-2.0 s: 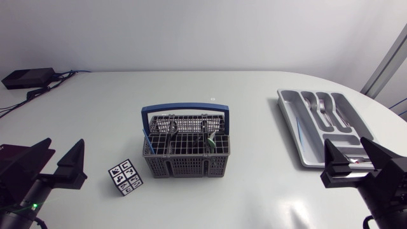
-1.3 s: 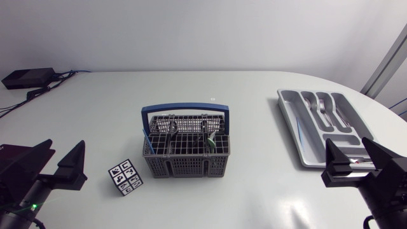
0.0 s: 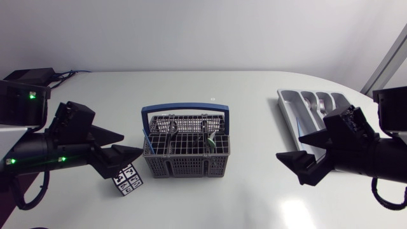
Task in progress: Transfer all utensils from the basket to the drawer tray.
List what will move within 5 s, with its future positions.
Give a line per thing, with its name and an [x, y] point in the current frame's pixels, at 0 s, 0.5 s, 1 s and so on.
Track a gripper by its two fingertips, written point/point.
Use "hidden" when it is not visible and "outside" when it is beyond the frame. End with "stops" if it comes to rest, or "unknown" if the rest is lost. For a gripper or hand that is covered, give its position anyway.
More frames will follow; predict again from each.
blue chopstick: [151, 147] [151, 147] [151, 147] [153, 144] [164, 131] [176, 118] [201, 129] [209, 130] [240, 124] [279, 116] [317, 108]
robot's left gripper: [124, 137]/[144, 152] [142, 132]/[154, 142] [149, 136]/[151, 138] [147, 132]/[147, 132] [122, 68]/[122, 69] [169, 91]/[170, 91] [202, 104]/[202, 104] [206, 101]/[206, 101] [206, 100]/[208, 101] [166, 55]/[182, 53] [154, 92]/[173, 106]
robot's right gripper: [274, 158]/[298, 141] [265, 157]/[287, 137] [262, 157]/[284, 136] [260, 159]/[282, 138] [262, 160]/[284, 137] [236, 154]/[254, 127] [211, 158]/[226, 134] [203, 154]/[209, 144] [206, 150]/[206, 149] [239, 137]/[240, 136] [308, 122]/[308, 121]

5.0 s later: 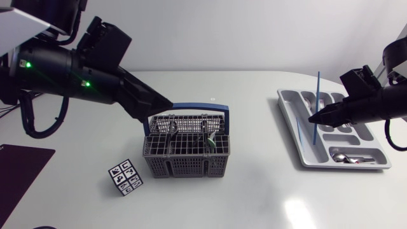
blue chopstick: [317, 108] [315, 122] [310, 128] [305, 133] [301, 137] stops
metal spoon: [174, 134] [174, 134] hidden hidden hidden hidden [171, 125] [166, 107] [201, 134] [218, 150] [220, 152]
robot's left gripper: [154, 92]/[173, 106] [155, 112]/[174, 131] [161, 122]/[178, 143] [167, 126]/[180, 141] [171, 132]/[174, 136] [170, 133]/[171, 133] [160, 110]/[160, 110] [147, 92]/[147, 92] [183, 121]/[183, 121] [198, 130]/[198, 130] [199, 130]/[199, 130]
robot's right gripper: [308, 122]/[308, 121] [310, 132]/[311, 132] [301, 134]/[318, 133] [295, 124]/[317, 119] [293, 124]/[316, 118] [293, 126]/[316, 120] [288, 124]/[311, 116] [267, 122]/[290, 104] [227, 153]/[243, 125] [207, 156]/[216, 139] [208, 153]/[209, 150]

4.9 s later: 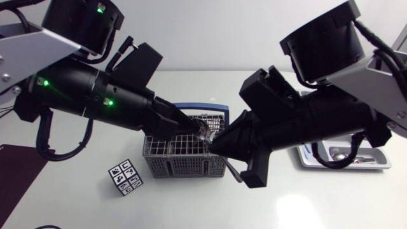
metal spoon: [218, 151] [238, 160] [281, 159] [337, 156] [362, 160] [359, 159] [359, 159] [359, 159] hidden hidden hidden
robot's left gripper: [199, 130]/[199, 130] [189, 114]/[200, 120] [170, 81]/[189, 87] [174, 102]/[193, 115] [176, 110]/[195, 125] [178, 117]/[196, 133] [187, 130]/[202, 146] [190, 134]/[202, 147] [198, 137]/[200, 139] [199, 129]/[199, 129] [194, 103]/[194, 103]
robot's right gripper: [208, 153]/[210, 148] [215, 165]/[215, 165] [274, 162]/[274, 162] [331, 158]/[331, 158] [359, 158]/[359, 158] [357, 159]/[358, 152] [344, 149]/[352, 129] [317, 160]/[326, 135] [309, 168]/[318, 141] [307, 169]/[316, 141] [299, 172]/[308, 143]

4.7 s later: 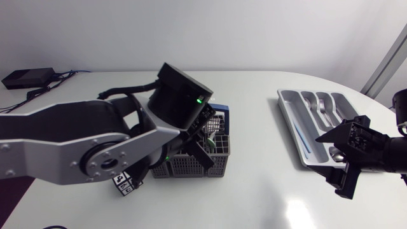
metal spoon: hidden hidden [203, 135] [216, 149] [218, 150] [222, 149] [284, 153] [335, 156] [346, 157] [357, 158] [357, 158]
robot's left gripper: [198, 123]/[198, 123] [188, 90]/[188, 90] [192, 104]/[192, 104] [208, 118]/[208, 118] [210, 117]/[210, 117] [205, 110]/[216, 116] [191, 81]/[211, 91] [189, 84]/[208, 99] [204, 104]/[219, 126] [210, 125]/[214, 155] [213, 126]/[210, 155]
robot's right gripper: [306, 170]/[315, 142] [294, 171]/[304, 142] [263, 154]/[277, 123] [211, 156]/[224, 131] [209, 148]/[211, 144] [213, 150]/[214, 150] [268, 156]/[268, 156] [337, 155]/[337, 155] [359, 158]/[359, 158] [357, 161]/[357, 156] [346, 160]/[349, 141]

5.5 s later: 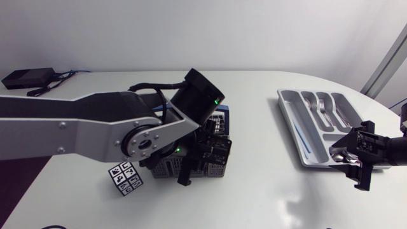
light green plastic spoon: hidden hidden hidden hidden [214, 127] [235, 142] [239, 136] [242, 134] [257, 138] [291, 144] [325, 151]
robot's left gripper: [214, 138]/[210, 152] [214, 139]/[213, 141] [213, 129]/[213, 129] [204, 119]/[204, 119] [201, 107]/[201, 107] [222, 127]/[222, 127] [226, 125]/[226, 125] [228, 124]/[228, 124] [222, 114]/[235, 120] [197, 88]/[217, 96] [203, 118]/[219, 136]
robot's right gripper: [327, 169]/[331, 148] [323, 173]/[326, 152] [322, 176]/[324, 153] [315, 177]/[318, 152] [289, 175]/[298, 144] [244, 157]/[261, 126] [234, 141]/[246, 124] [237, 137]/[240, 133] [237, 140]/[238, 138] [267, 145]/[268, 144] [308, 157]/[309, 156]

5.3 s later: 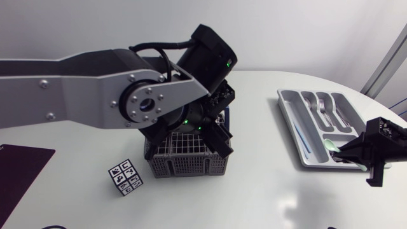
light green plastic spoon: [345, 155] [358, 159] [362, 163] [361, 166] [361, 167] [363, 166] [363, 165] [363, 165] [362, 164] [363, 166] [363, 168]
robot's left gripper: [206, 115]/[222, 133] [206, 114]/[220, 131] [207, 118]/[219, 134] [209, 117]/[219, 131] [210, 121]/[220, 134] [210, 121]/[220, 134] [210, 121]/[219, 134] [210, 123]/[219, 136] stops
robot's right gripper: [332, 156]/[332, 155] [355, 159]/[355, 158] [355, 166]/[355, 155] [350, 171]/[349, 149] [348, 175]/[348, 150] [348, 169]/[361, 161] [352, 163]/[373, 169] [350, 164]/[371, 172] [352, 164]/[364, 168] [350, 162]/[356, 164] [358, 162]/[359, 162]

